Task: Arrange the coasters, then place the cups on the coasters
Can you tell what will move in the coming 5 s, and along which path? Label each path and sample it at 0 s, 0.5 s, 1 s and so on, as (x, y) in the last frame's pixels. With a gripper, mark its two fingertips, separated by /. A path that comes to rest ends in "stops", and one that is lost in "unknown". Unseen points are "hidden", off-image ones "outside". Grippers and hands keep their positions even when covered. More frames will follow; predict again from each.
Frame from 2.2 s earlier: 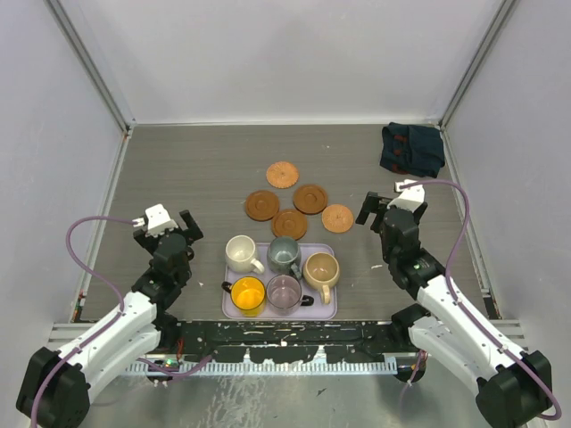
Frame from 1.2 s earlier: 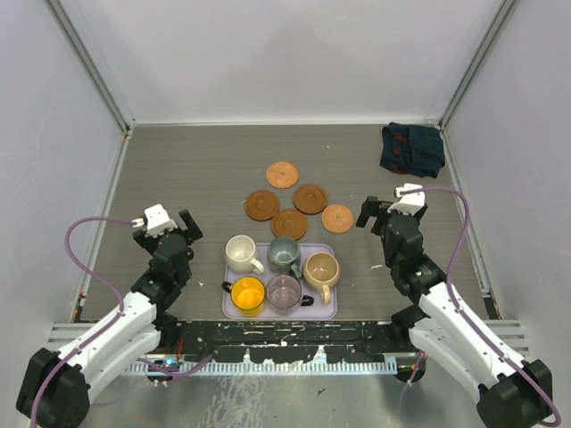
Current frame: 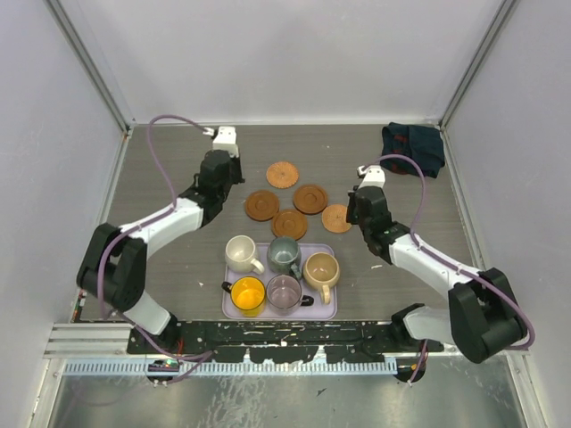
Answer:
light woven coaster: (282, 175) (282, 175) (282, 175) (282, 175) (275, 176) (250, 178) (221, 184) (205, 191) stops
light woven coaster: (337, 218) (337, 218) (337, 218) (337, 218) (337, 218) (337, 218) (338, 215) (343, 200) (352, 185) stops
robot's left gripper: (236, 162)/(238, 162) (264, 160)/(266, 160) (269, 163)/(287, 168) (277, 173)/(293, 177) (270, 175)/(288, 177) (235, 171)/(254, 167) (205, 179)/(226, 174) (194, 187)/(215, 180) (195, 182)/(213, 177) (203, 193)/(211, 190) (207, 193)/(208, 192)
robot's right gripper: (352, 205)/(352, 205) (339, 201)/(339, 201) (334, 207)/(334, 207) (331, 207)/(331, 207) (330, 209)/(330, 209) (332, 212)/(332, 212) (338, 221)/(338, 221) (346, 198)/(346, 198) (355, 185)/(355, 185) (358, 186)/(358, 186) (360, 186)/(360, 186)

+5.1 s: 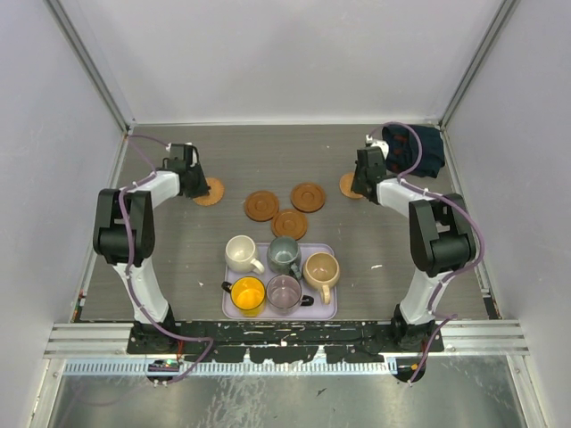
light woven coaster: (207, 192) (207, 190) (204, 183) (202, 176) stops
dark brown wooden coaster: (261, 205) (261, 205) (261, 205) (261, 205) (261, 205) (261, 205) (261, 205) (261, 205) (261, 206) (256, 194) (253, 184)
dark brown wooden coaster: (289, 224) (289, 224) (289, 224) (289, 224) (289, 224) (289, 224) (289, 224) (289, 224) (289, 224) (289, 202) (288, 189)
dark brown wooden coaster: (308, 197) (308, 197) (308, 197) (308, 197) (308, 197) (308, 197) (308, 197) (308, 197) (307, 199) (306, 180) (313, 178)
robot's left gripper: (207, 193)/(208, 192) (206, 182)/(207, 181) (204, 172)/(205, 172) (205, 163)/(206, 163) (213, 163)/(216, 162) (209, 151)/(218, 146) (245, 189)/(260, 185) (256, 202)/(269, 200) (256, 204)/(269, 202) (257, 189)/(272, 186) (252, 171)/(267, 168)
robot's right gripper: (360, 187)/(360, 187) (354, 181)/(354, 181) (353, 175)/(353, 175) (356, 168)/(356, 168) (355, 167)/(355, 167) (341, 153)/(348, 154) (307, 186)/(321, 183) (296, 207)/(311, 200) (290, 213)/(305, 203) (286, 189)/(298, 184) (299, 174)/(312, 171)

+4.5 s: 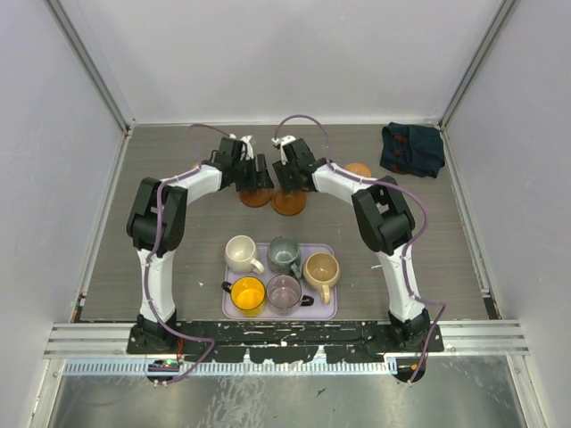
dark brown wooden coaster: (255, 193) (253, 183) (251, 177) (250, 177) (248, 177) stops
dark brown wooden coaster: (289, 201) (288, 188) (287, 180) stops
dark brown wooden coaster: (306, 178) (313, 178) (319, 177) stops
robot's left gripper: (256, 188)/(272, 186) (252, 171)/(267, 168) (252, 172)/(267, 169) (247, 174)/(263, 171) (243, 174)/(259, 171) (240, 176)/(256, 173) (242, 175)/(258, 171) (243, 173)/(259, 168) (245, 176)/(260, 172) (247, 173)/(262, 168) (248, 172)/(263, 167)
robot's right gripper: (286, 188)/(299, 183) (299, 174)/(312, 172) (302, 179)/(315, 177) (300, 180)/(317, 177) (300, 181)/(316, 178) (292, 176)/(305, 172) (293, 174)/(294, 174) (289, 178)/(290, 178) (288, 182)/(288, 182) (284, 182)/(285, 182) (281, 180)/(282, 180)

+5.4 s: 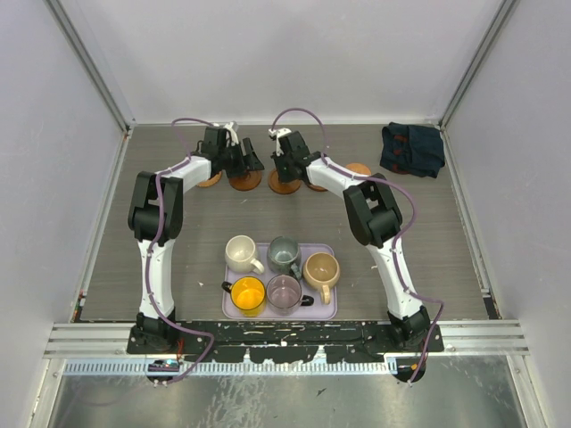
robot's left gripper: (248, 172)/(263, 167) (247, 172)/(262, 167) (246, 172)/(261, 167) (245, 167)/(260, 162) (243, 159)/(258, 154) (216, 184)/(238, 180) (184, 202)/(210, 196) (163, 220)/(190, 210) (169, 236)/(195, 225) (181, 242)/(209, 235) (187, 245)/(214, 239)
robot's right gripper: (280, 178)/(281, 178) (280, 175)/(281, 174) (279, 174)/(280, 174) (279, 169)/(280, 169) (293, 155)/(295, 154) (360, 174)/(370, 175) (374, 190)/(391, 195) (374, 208)/(397, 215) (364, 216)/(383, 222) (337, 244)/(358, 244) (322, 280)/(343, 276)

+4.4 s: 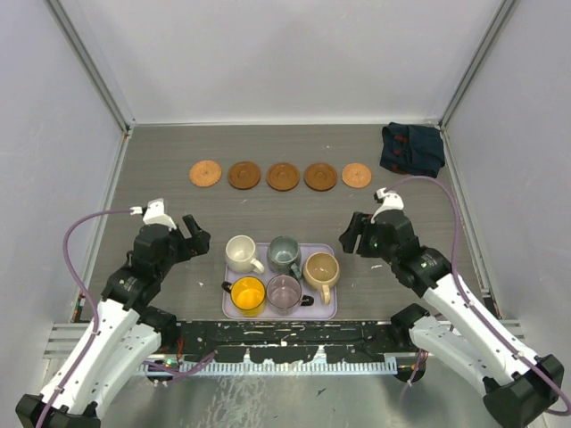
tan ceramic mug: (321, 272) (321, 272) (321, 272) (321, 272) (321, 272) (321, 272) (321, 270) (327, 254) (346, 214) (364, 172) (363, 159)
robot's left gripper: (181, 242)/(208, 234) (186, 245)/(213, 239) (193, 246)/(220, 241) (195, 246)/(222, 241) (195, 246)/(222, 241) (195, 246)/(222, 241) (195, 247)/(222, 241) (193, 246)/(220, 240) (193, 244)/(221, 239) (193, 239)/(221, 234) (193, 237)/(221, 231)
robot's right gripper: (341, 238)/(361, 240) (324, 277)/(344, 273) (315, 296)/(334, 290) (320, 293)/(335, 290) (322, 293)/(333, 292) (322, 295)/(332, 293) (322, 292)/(328, 292) (330, 282)/(336, 281) (351, 234)/(358, 234) (359, 187)/(365, 187) (356, 179)/(361, 179)

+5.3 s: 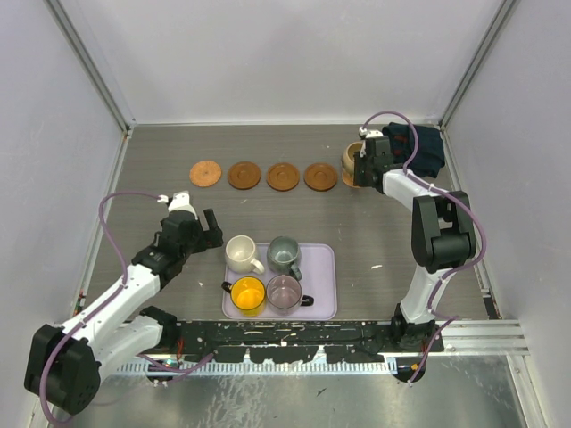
robot's right gripper: (356, 179)/(361, 179) (358, 181)/(363, 181) (358, 185)/(363, 185) (358, 185)/(363, 185) (359, 185)/(364, 185) (358, 186)/(364, 186) (357, 187)/(362, 187) (352, 185)/(366, 184) (350, 179)/(370, 179) (352, 185)/(372, 186) (348, 186)/(368, 186)

